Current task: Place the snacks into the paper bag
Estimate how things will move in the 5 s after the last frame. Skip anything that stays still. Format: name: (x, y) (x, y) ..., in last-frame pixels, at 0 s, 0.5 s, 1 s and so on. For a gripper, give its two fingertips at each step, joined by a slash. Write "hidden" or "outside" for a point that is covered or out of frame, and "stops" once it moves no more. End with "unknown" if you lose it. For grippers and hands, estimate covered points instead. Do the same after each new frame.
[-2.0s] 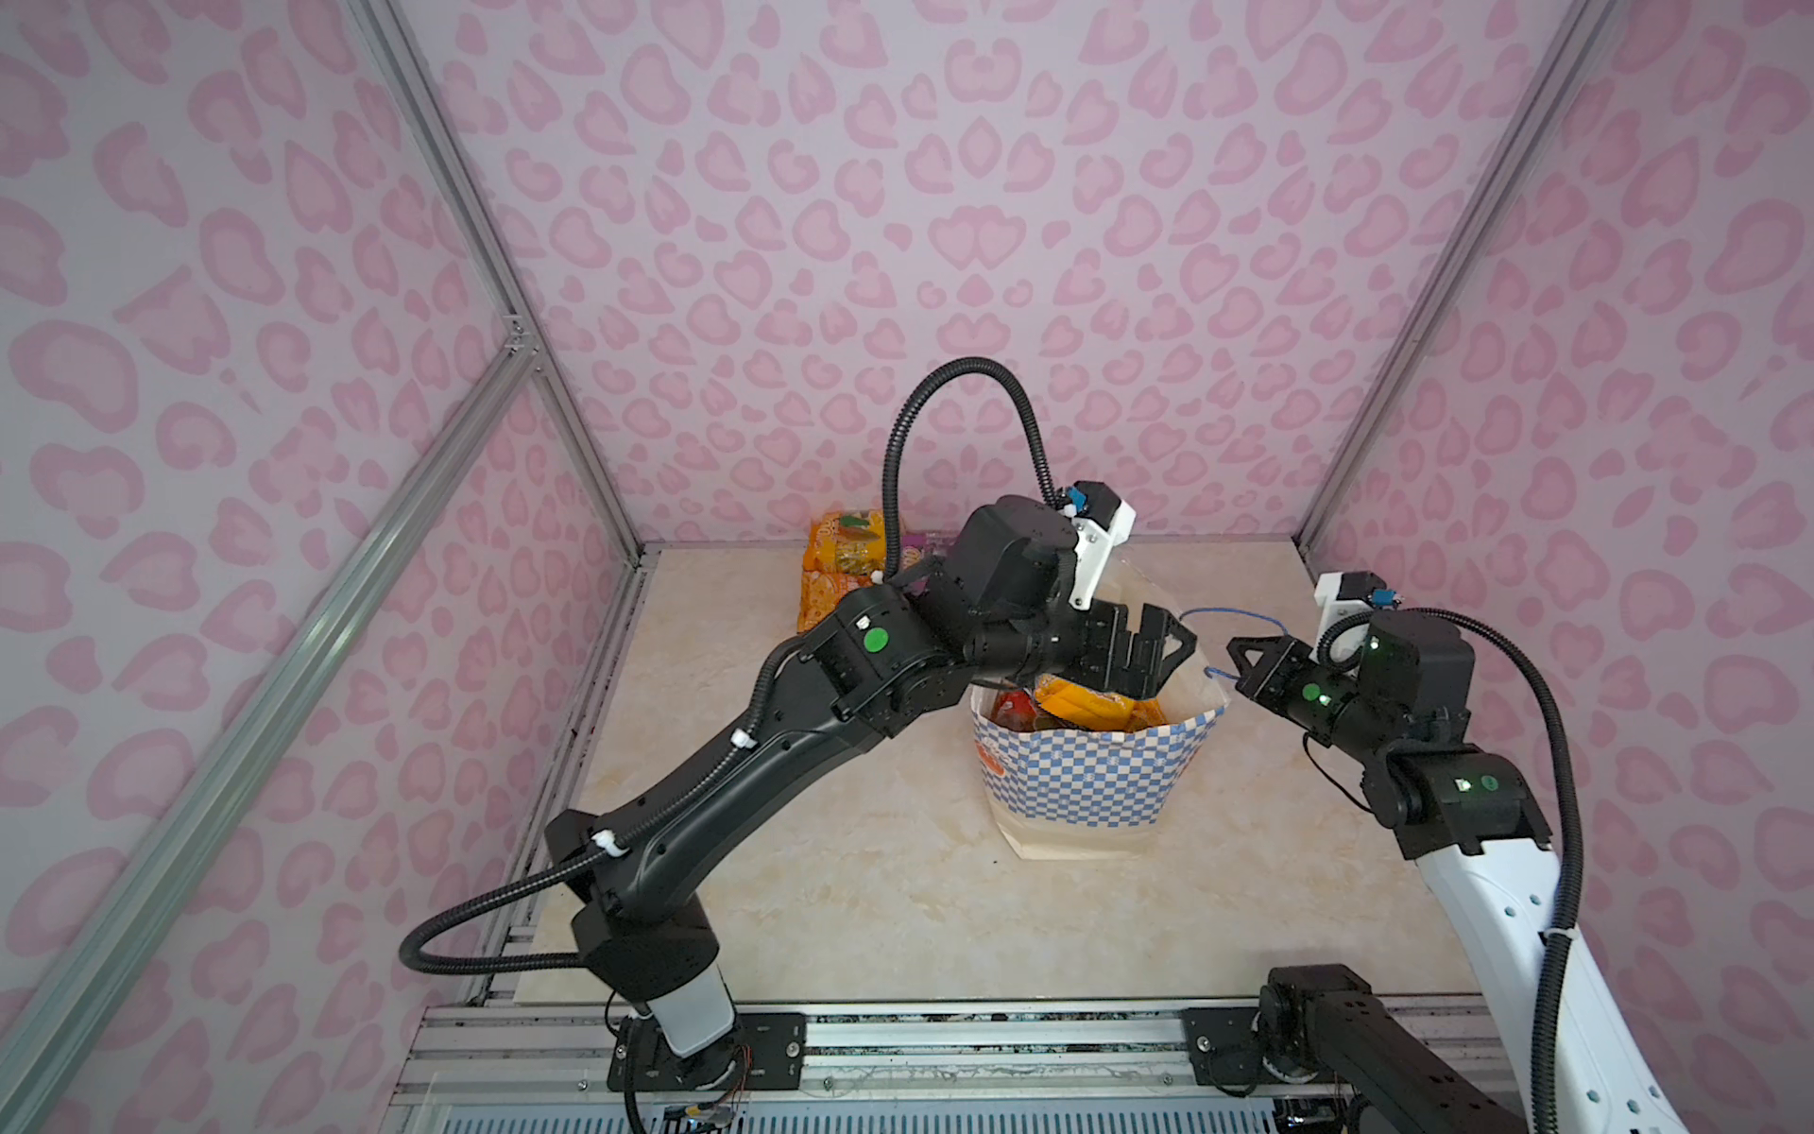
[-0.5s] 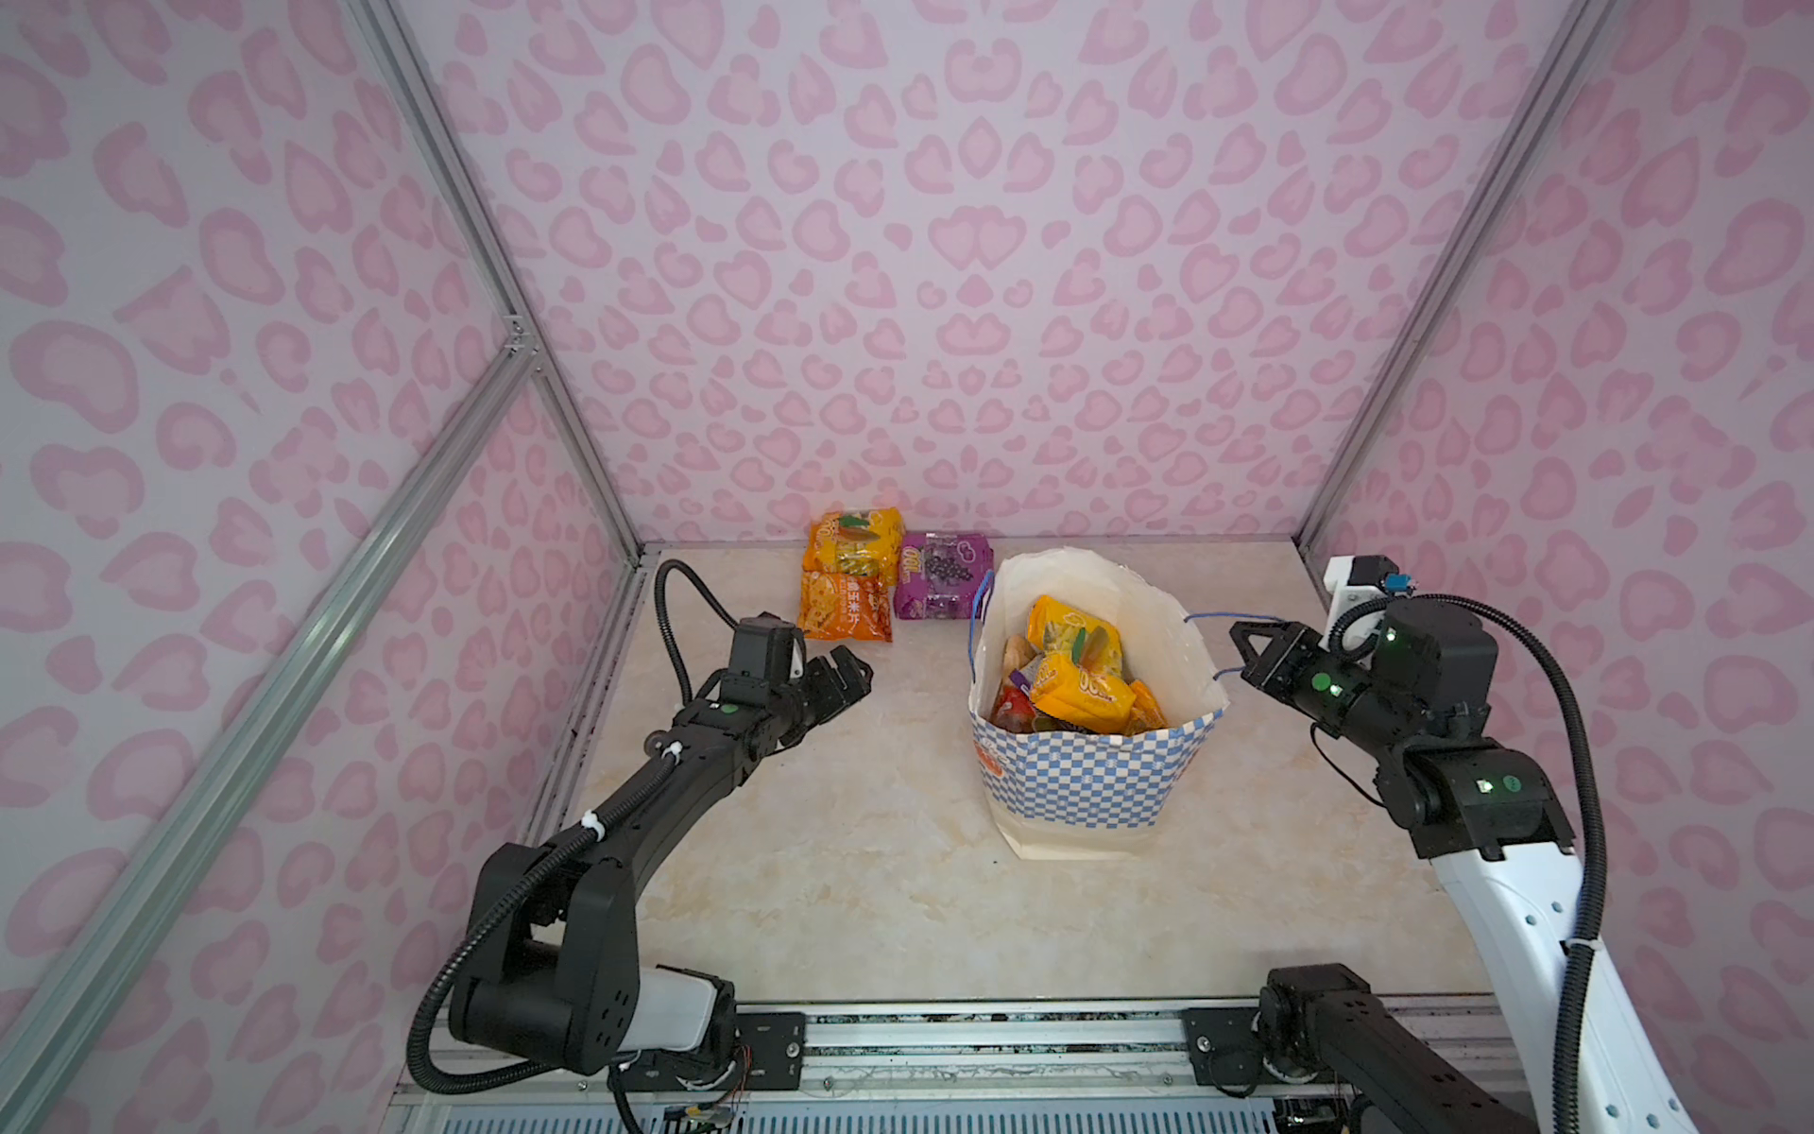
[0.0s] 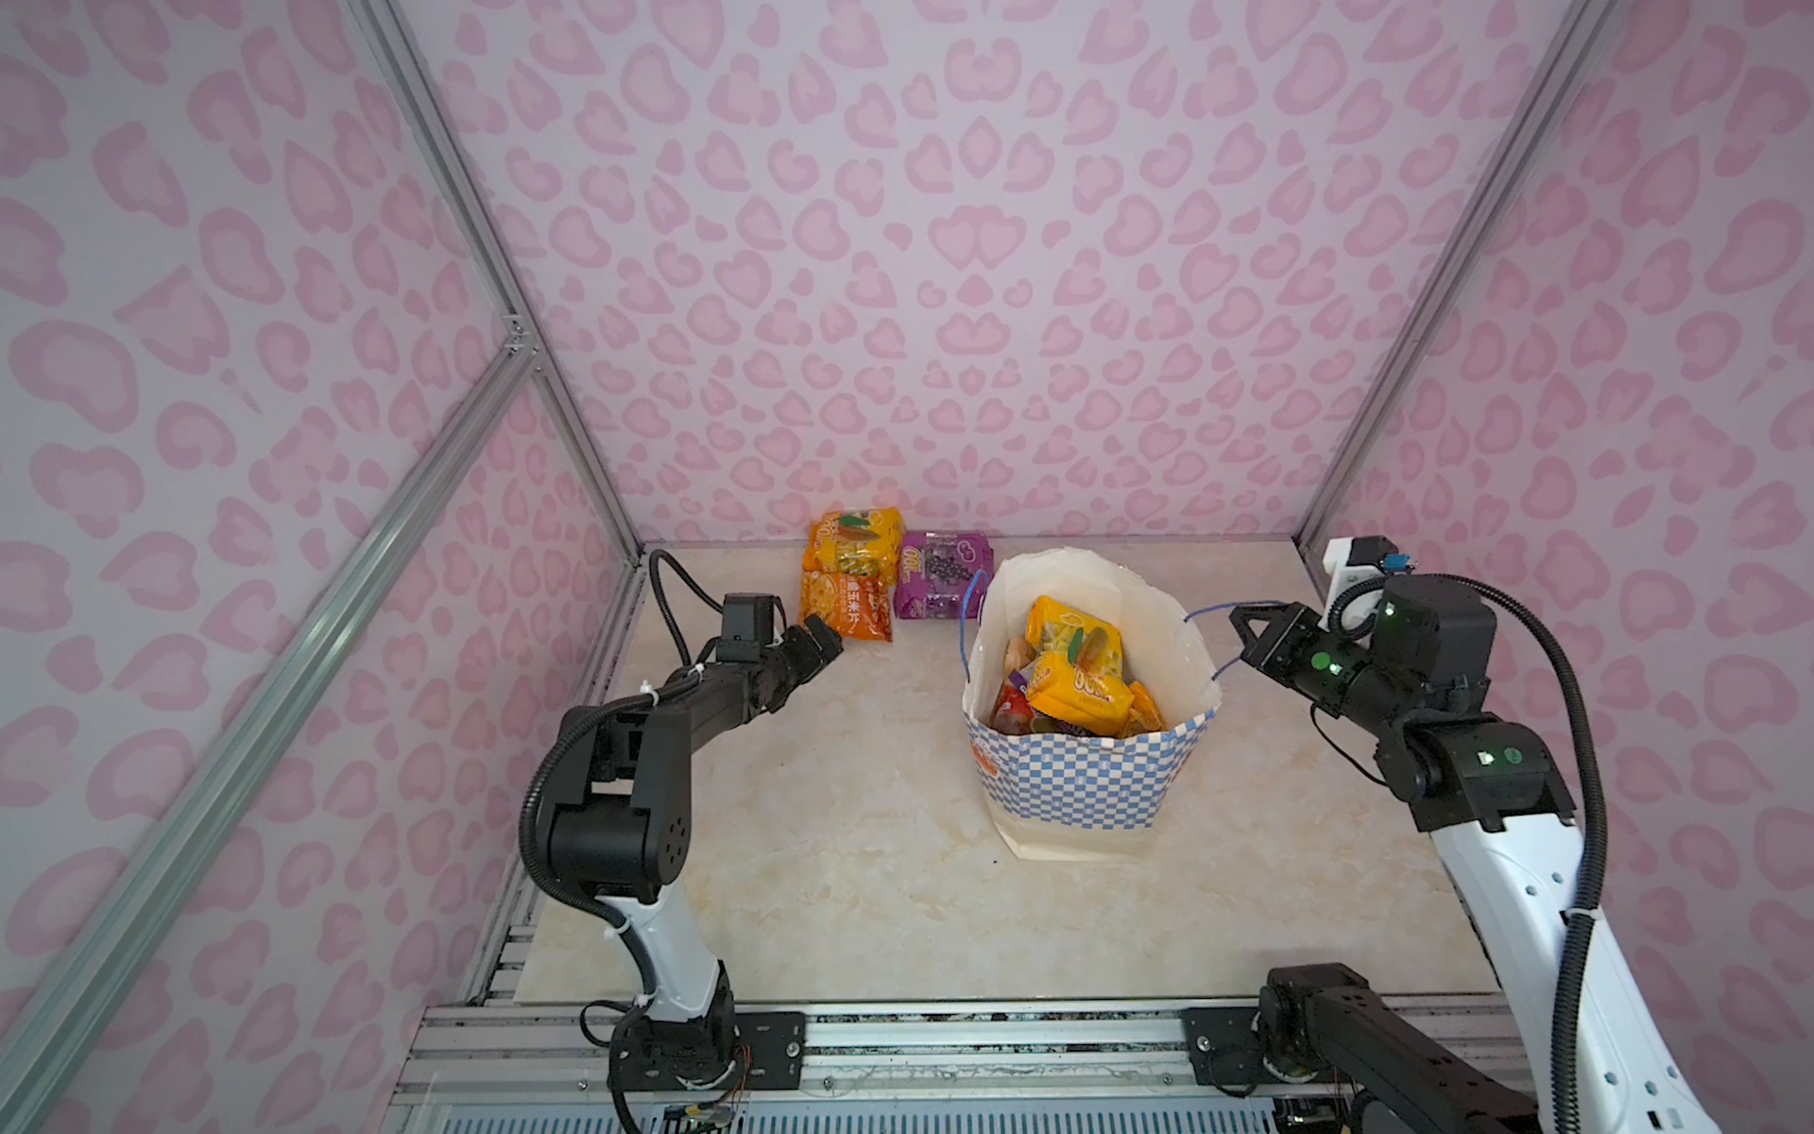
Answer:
orange snack packet: (845, 604) (845, 604) (856, 604) (860, 612) (856, 601) (830, 556) (941, 573) (1055, 620) (1136, 666) (1130, 687) (1128, 695)
robot's left gripper: (797, 677)/(841, 637) (813, 617)/(845, 579) (834, 612)/(857, 585) (851, 608)/(857, 599) (842, 597)/(848, 588) (819, 553)/(828, 545) (928, 563)/(945, 565) (1115, 590)/(1134, 602) (1127, 630)/(1142, 644) (1128, 656)/(1142, 669) (1130, 688)/(1148, 704)
robot's right gripper: (1235, 612)/(1236, 613) (1252, 632)/(1254, 633) (1261, 634)/(1263, 635) (1262, 640)/(1264, 642) (1266, 646)/(1268, 647) (1263, 638)/(1264, 639) (1259, 636)/(1260, 637) (1265, 648)/(1267, 648) (1266, 657)/(1268, 658) stops

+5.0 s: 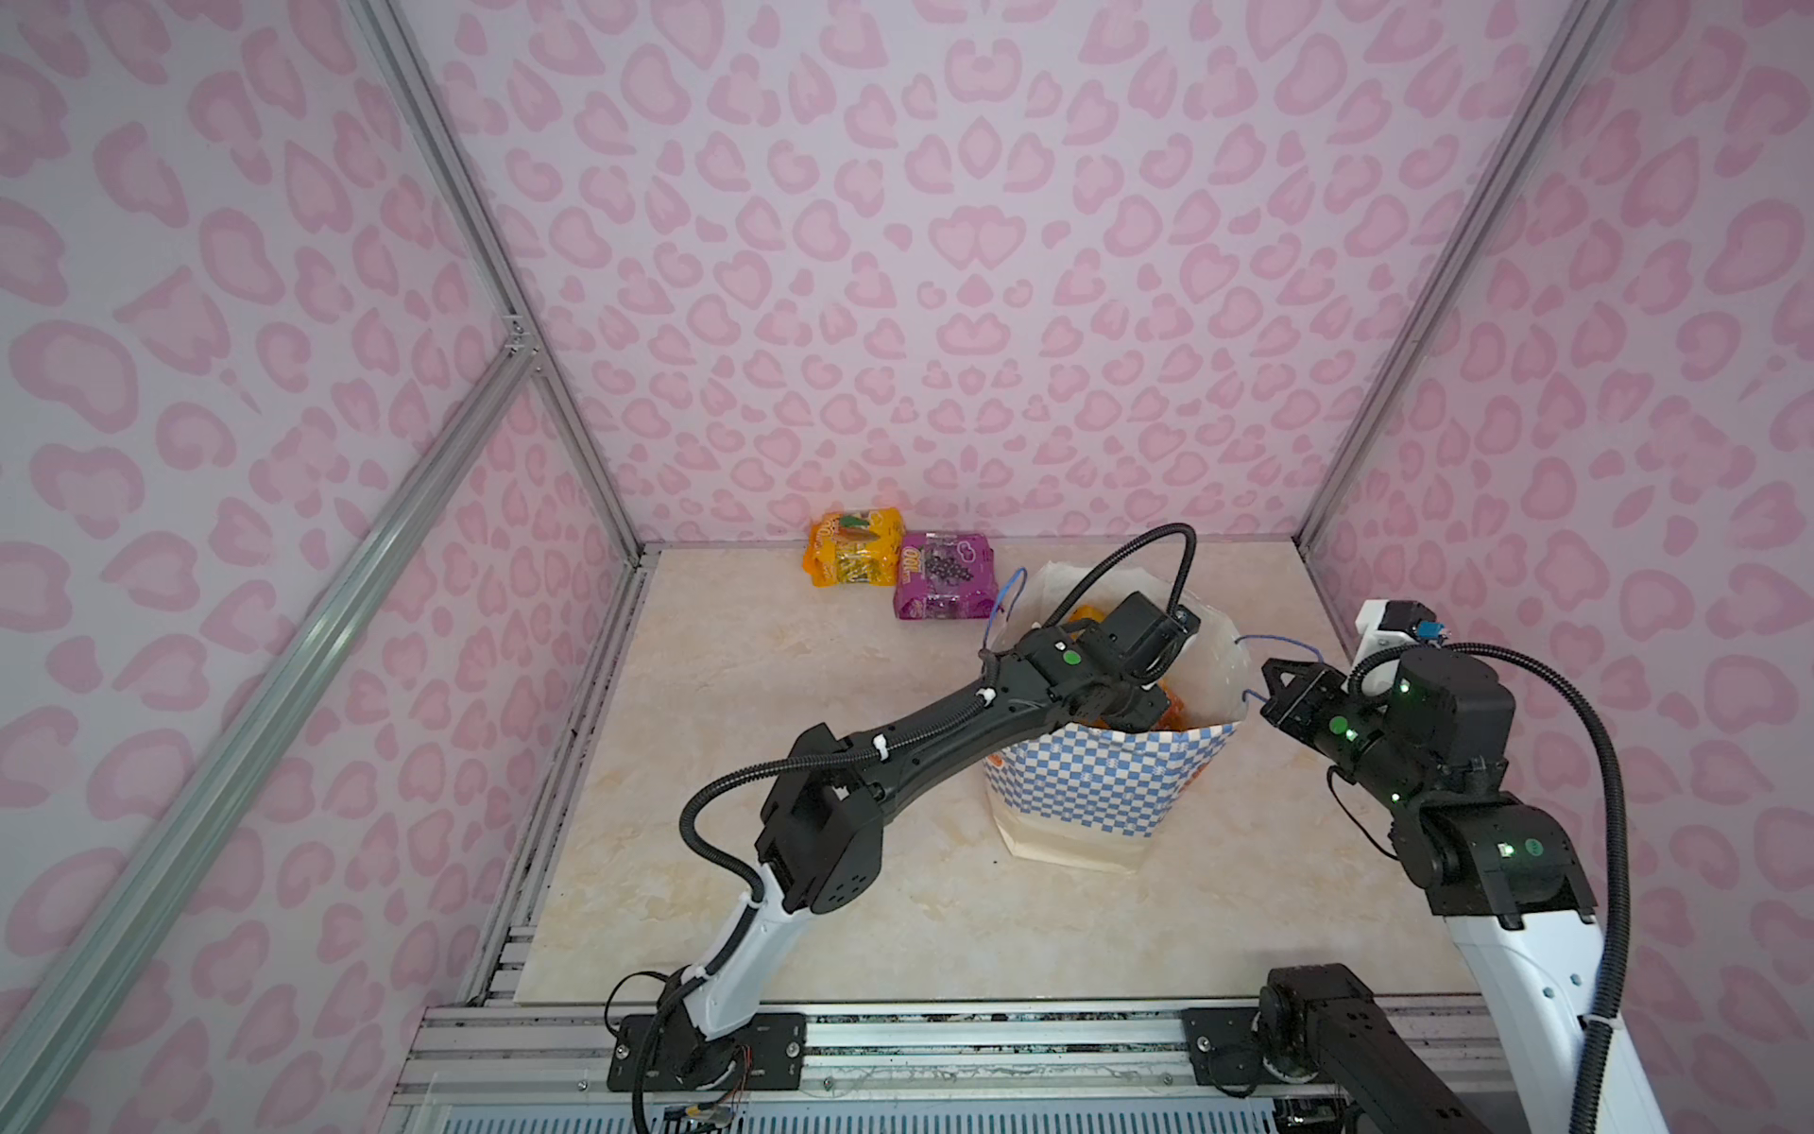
robot's left gripper: (1130, 688)/(1148, 704) (1129, 657)/(1193, 705) (1130, 633)/(1198, 684) (897, 588)/(966, 588) (886, 655)/(908, 605) (913, 636)/(903, 589) (918, 610)/(901, 570) (910, 596)/(891, 562) (901, 588)/(882, 558) (897, 574)/(885, 556) (894, 568)/(893, 567)
robot's right gripper: (1266, 664)/(1268, 665) (1267, 666)/(1268, 667) (1269, 668)/(1271, 669) (1265, 676)/(1267, 677) (1258, 676)/(1260, 677) (1256, 680)/(1257, 682) (1252, 680)/(1254, 682) (1247, 686)/(1248, 687) (1238, 689)/(1240, 690) stops

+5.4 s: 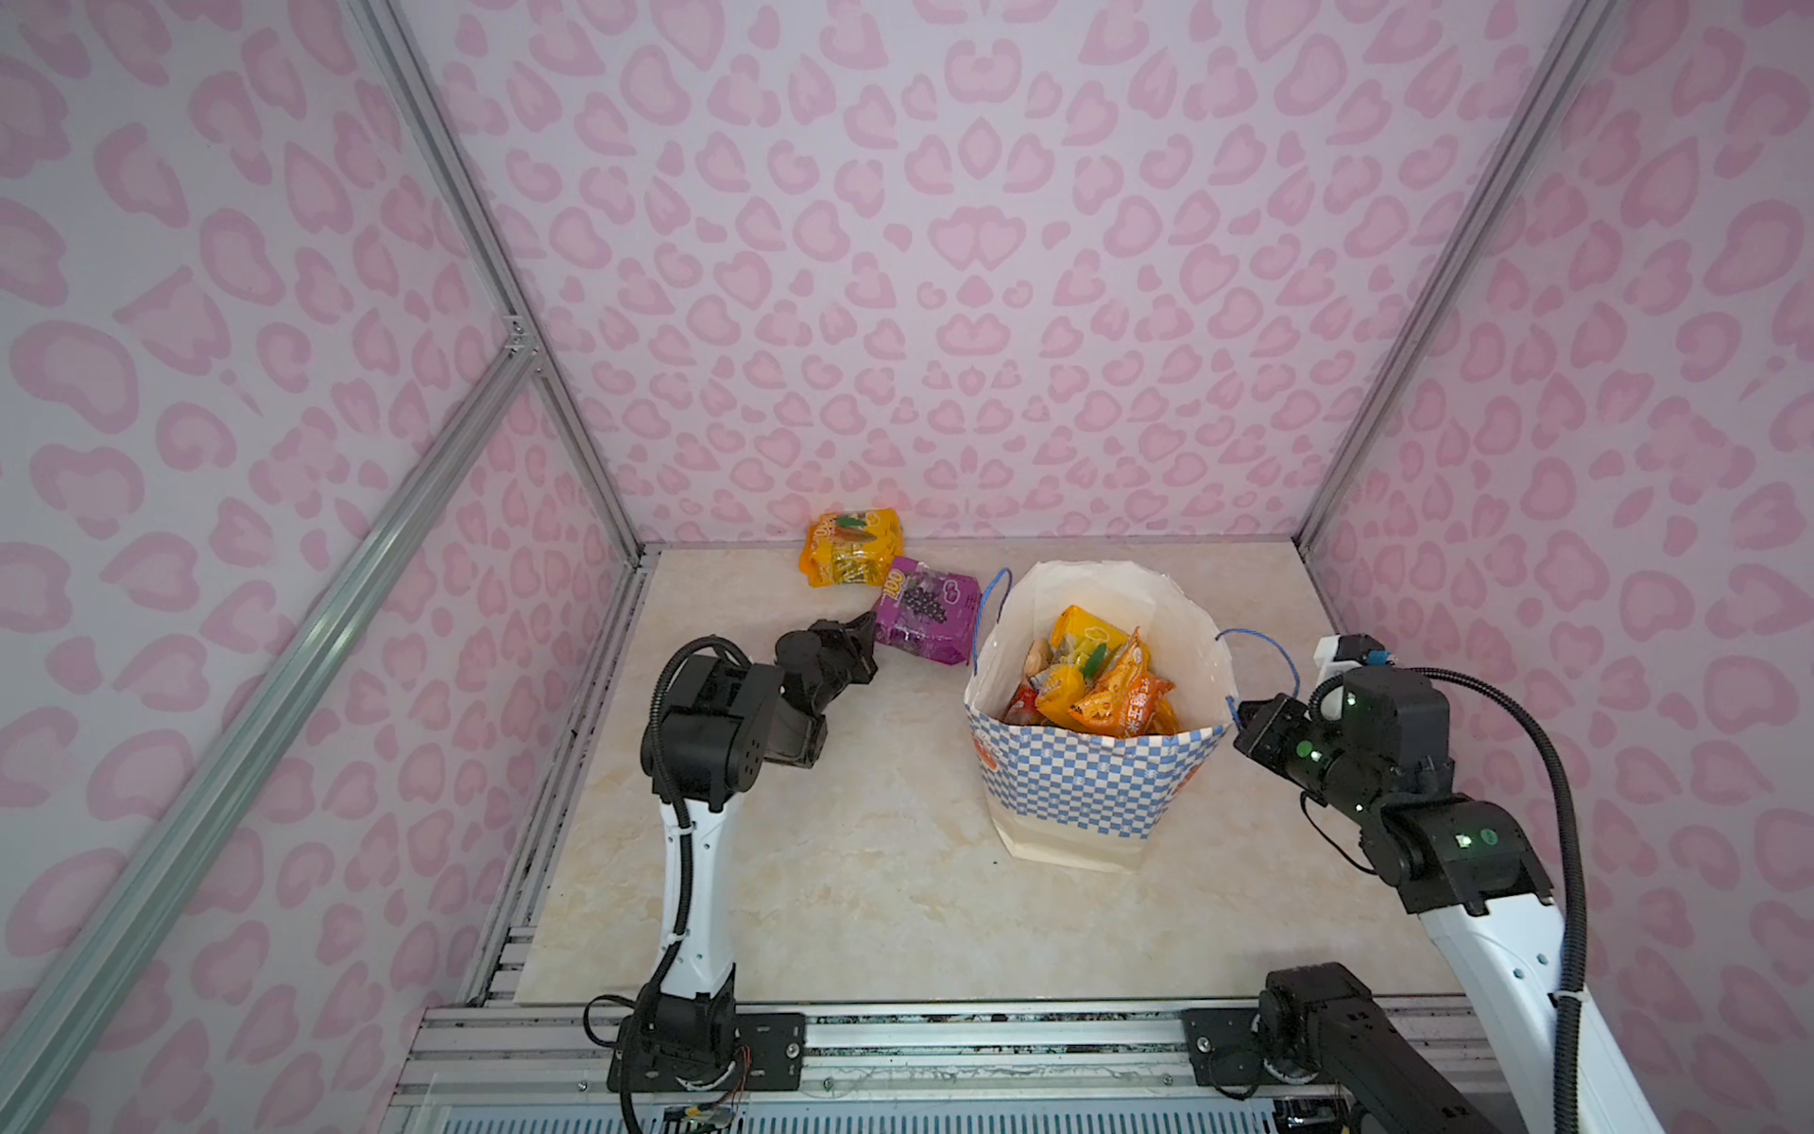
purple grape snack packet: (927, 612) (921, 655) (916, 697) (913, 697) (925, 698) (940, 699) (955, 700) (915, 653) (861, 593) (907, 553) (1145, 541)
robot's left gripper: (876, 615)/(875, 613) (858, 702)/(857, 698) (862, 717)/(869, 664) (845, 690)/(901, 659) (847, 700)/(904, 682) (896, 706)/(930, 692) (933, 699)/(937, 696) (893, 663)/(897, 659) (826, 594)/(833, 592) (877, 558)/(885, 558) (1102, 540)/(1111, 544)
robot's right gripper: (1239, 707)/(1241, 708) (1229, 708)/(1230, 709) (1230, 710)/(1231, 710) (1231, 709)/(1233, 710) (1231, 713)/(1233, 714) (1232, 714)/(1234, 715) (1233, 714)/(1235, 715) (1238, 708)/(1239, 709) (1249, 682)/(1251, 683) (1256, 646)/(1257, 646) (1257, 648)/(1259, 649)

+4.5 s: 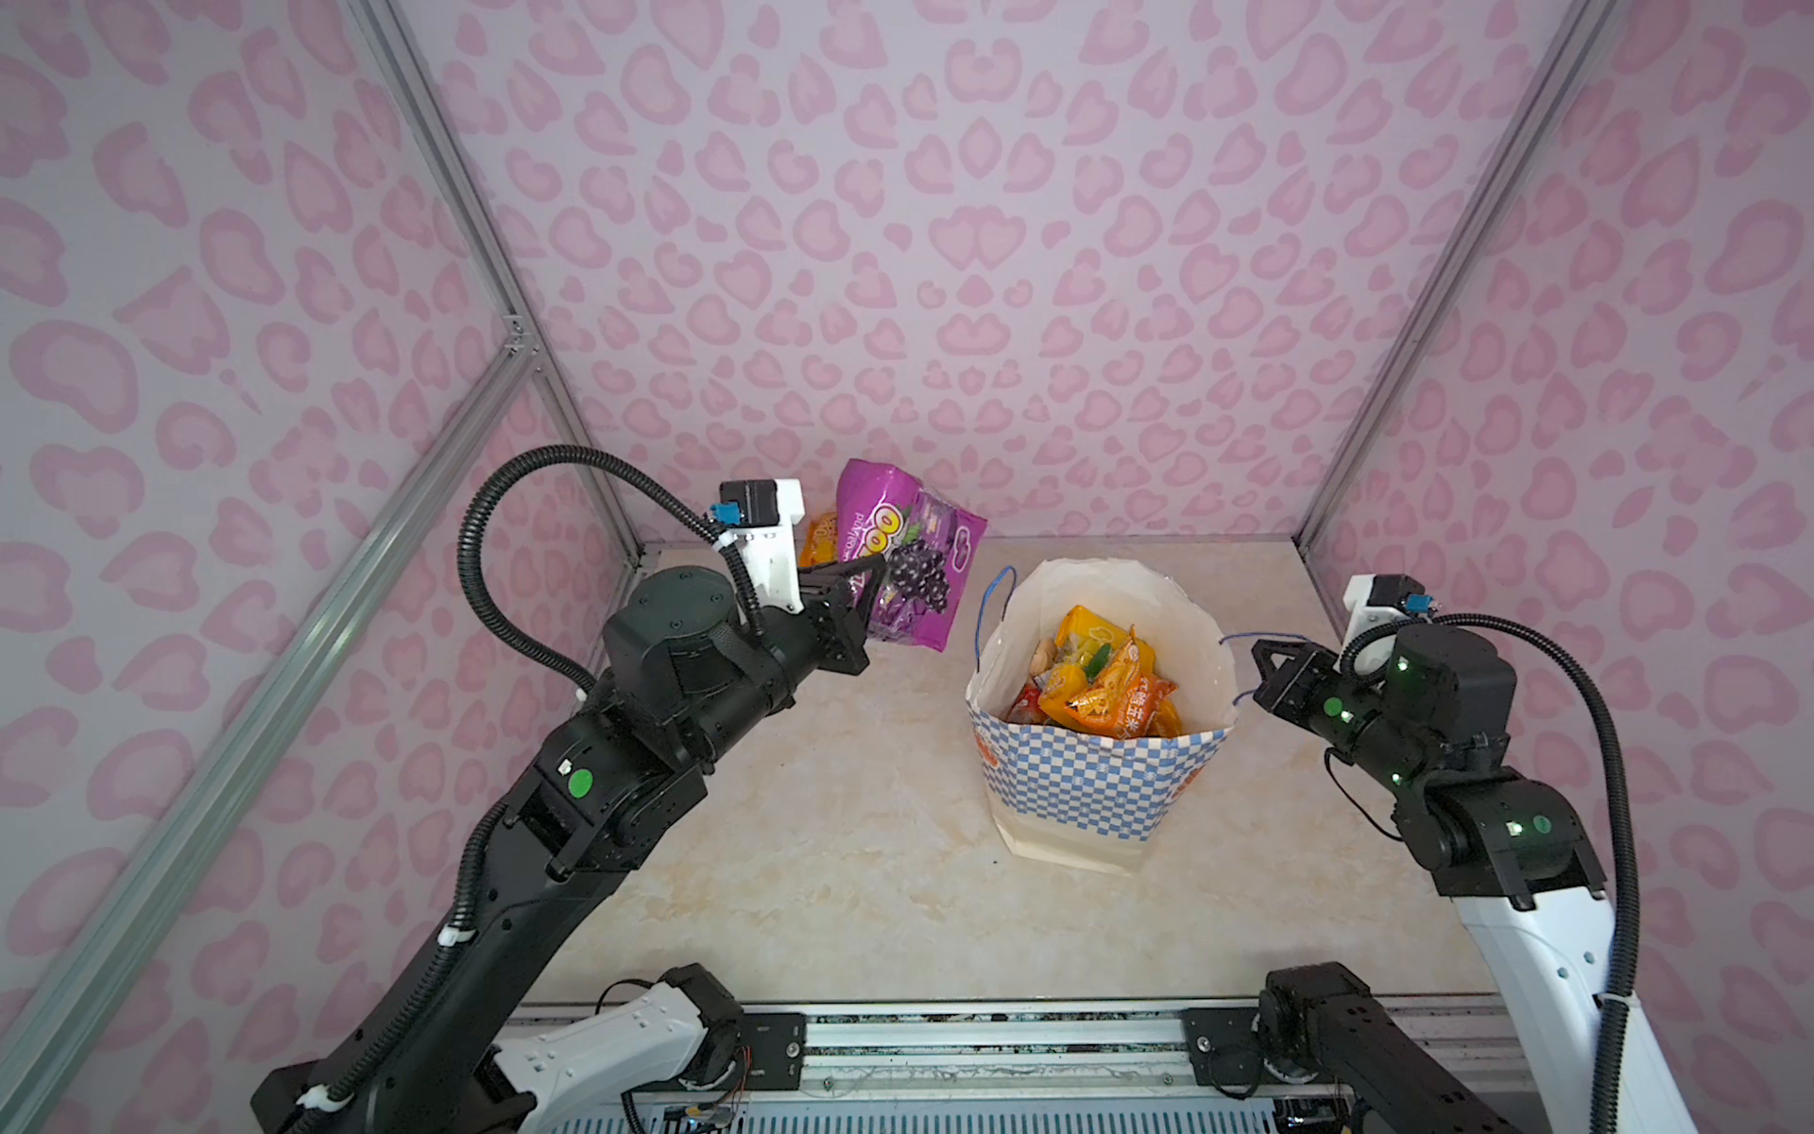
purple grape snack packet: (907, 553) (1145, 541) (1161, 645) (1156, 695) stops
robot's left gripper: (877, 558)/(885, 558) (1102, 540)/(1111, 544) (1152, 629)/(1161, 632) (1144, 701)/(1152, 704) (1112, 683)/(1145, 689) (1147, 638)/(1196, 655) (1135, 667)/(1200, 689) (1141, 663)/(1213, 690) (1122, 604)/(1200, 646) (814, 605)/(888, 587) (824, 644)/(858, 593)

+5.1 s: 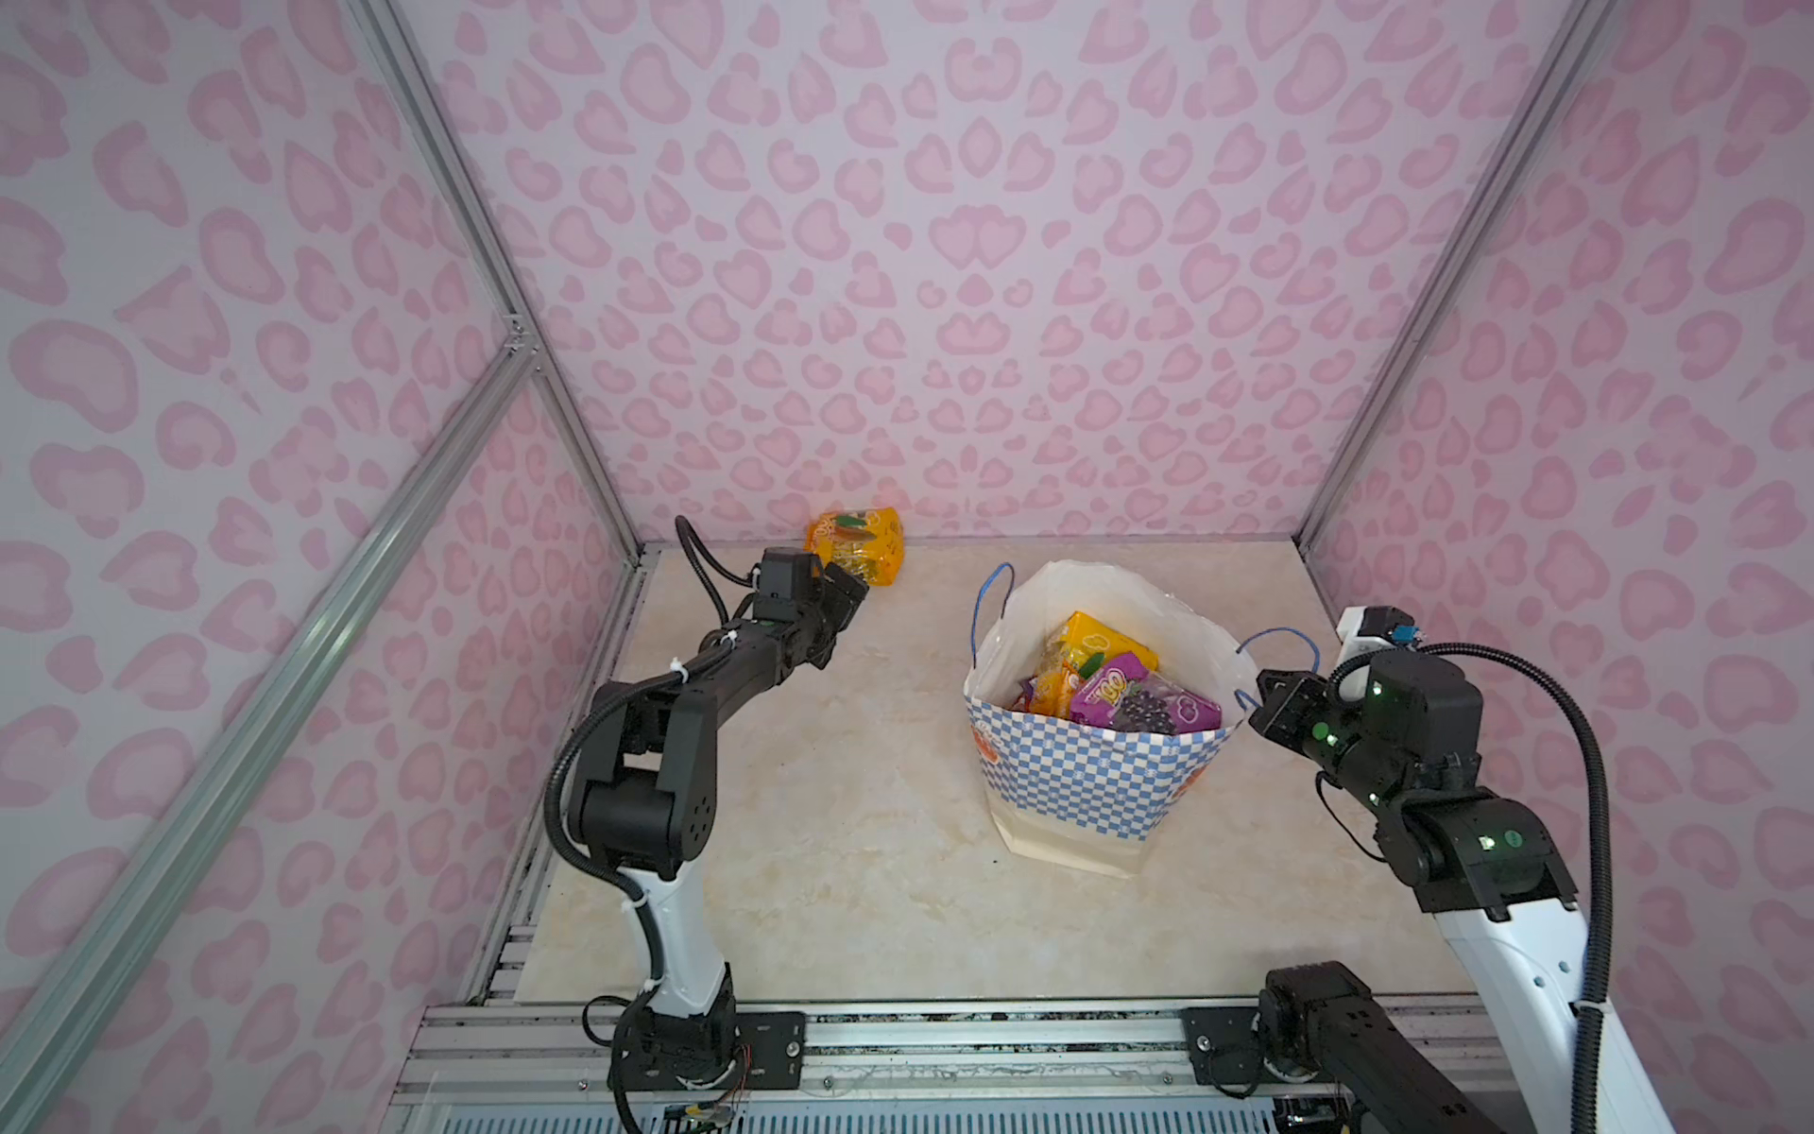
yellow snack packet: (853, 547) (853, 547) (853, 547) (853, 547) (856, 544) (851, 542) (853, 544) (848, 551) (833, 527) (879, 510) (1069, 558)
robot's left gripper: (834, 632)/(862, 581) (852, 607)/(866, 555) (859, 586)/(867, 535) (865, 572)/(868, 521) (867, 559)/(865, 523) (866, 551)/(864, 532) (865, 548)/(864, 531) (860, 557)/(862, 540) (841, 536)/(844, 520) (883, 530)/(902, 527) (1039, 579)/(1069, 601)

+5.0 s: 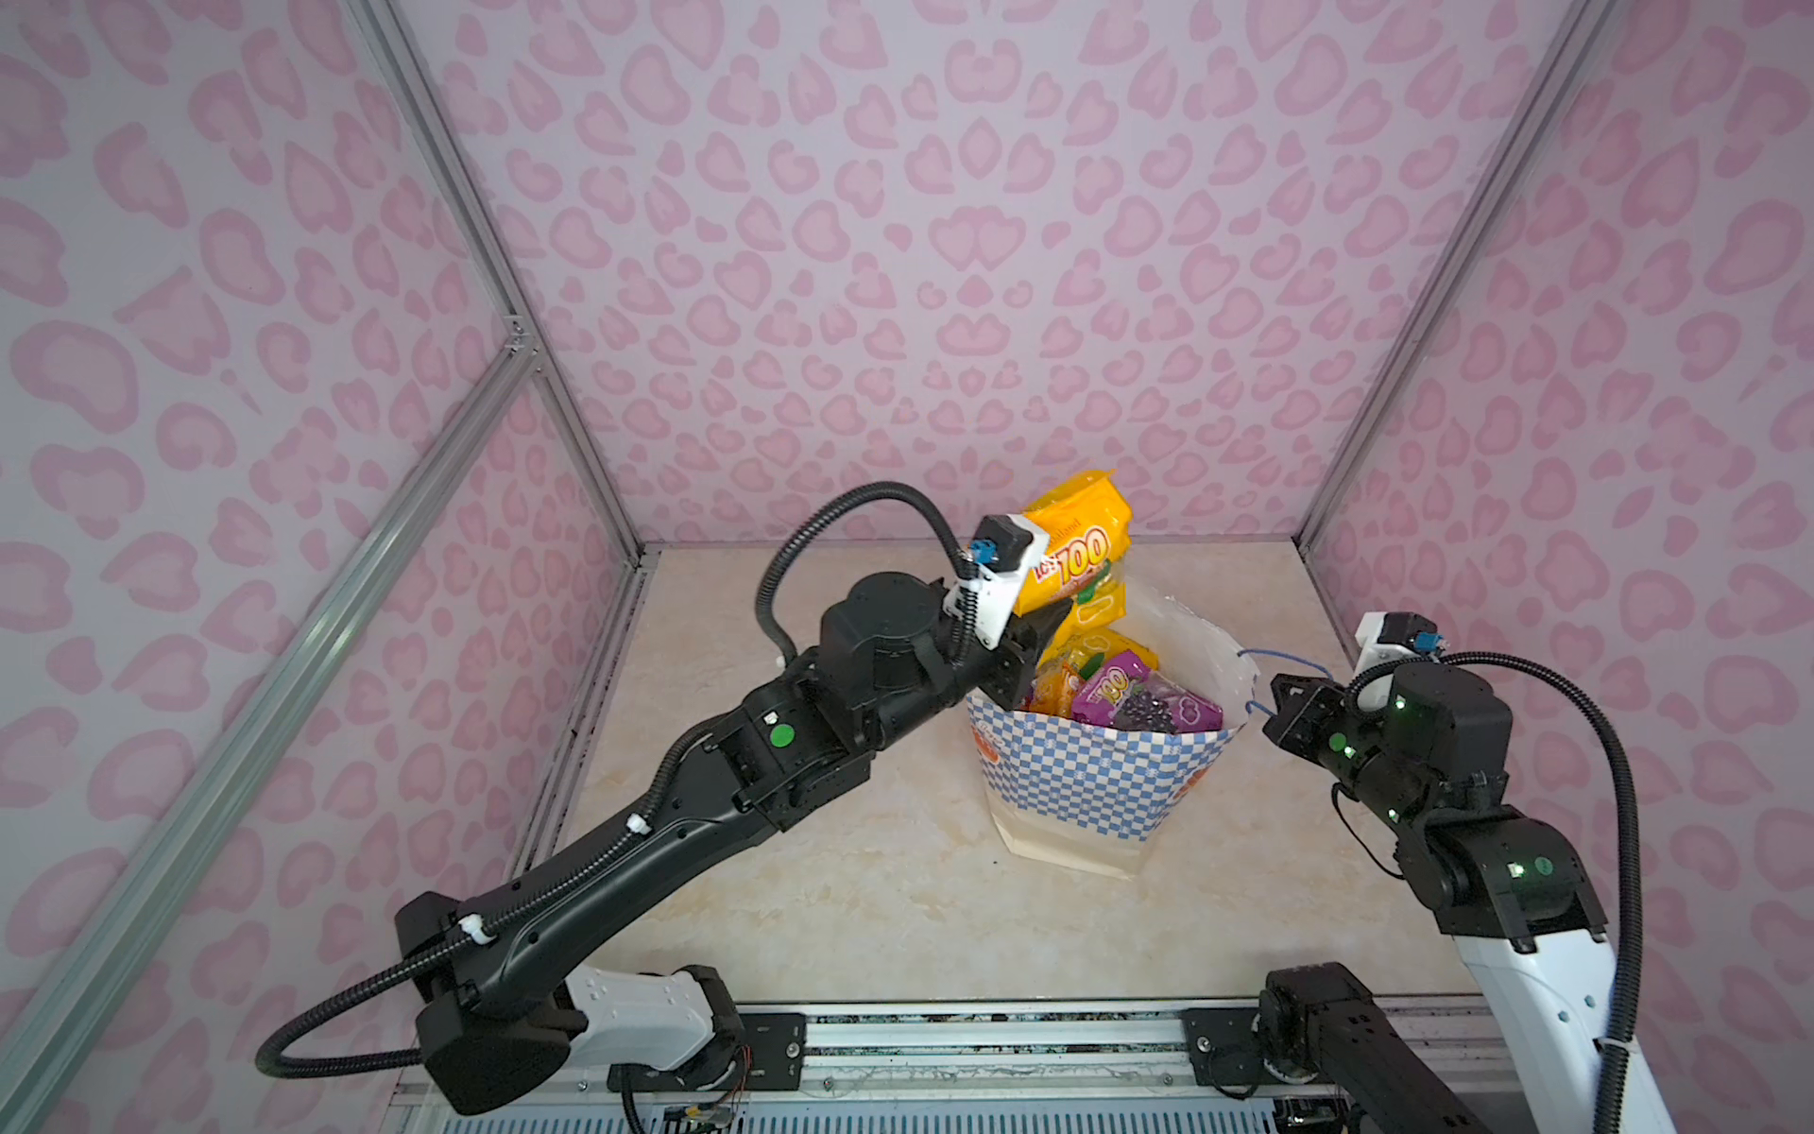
yellow snack packet: (1069, 558) (1143, 644) (1132, 655) (1120, 655) (1114, 655) hidden (1123, 658) stops
robot's left gripper: (1039, 579)/(1069, 601) (1110, 643)/(1115, 664) (1113, 633)/(1112, 653) (1101, 644)/(1098, 662) (1125, 620)/(1121, 680) (1138, 583)/(1160, 651) (1135, 585)/(1150, 602) (1129, 655)/(1135, 661) (1125, 656)/(1146, 675) (1025, 564)/(1098, 608) (1002, 582)/(1052, 599)

